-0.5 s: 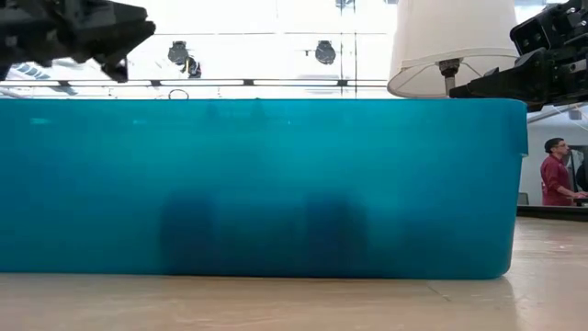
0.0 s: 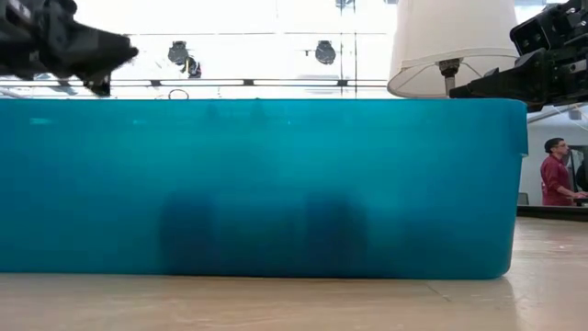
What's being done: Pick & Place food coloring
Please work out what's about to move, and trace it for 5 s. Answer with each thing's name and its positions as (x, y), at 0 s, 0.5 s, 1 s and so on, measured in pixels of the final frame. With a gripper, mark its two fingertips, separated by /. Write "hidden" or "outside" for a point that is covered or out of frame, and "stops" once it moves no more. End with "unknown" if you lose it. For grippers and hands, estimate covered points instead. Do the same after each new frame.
robot's left gripper: (142, 45)/(134, 35) (128, 64)/(118, 55) (122, 67)/(109, 58) stops

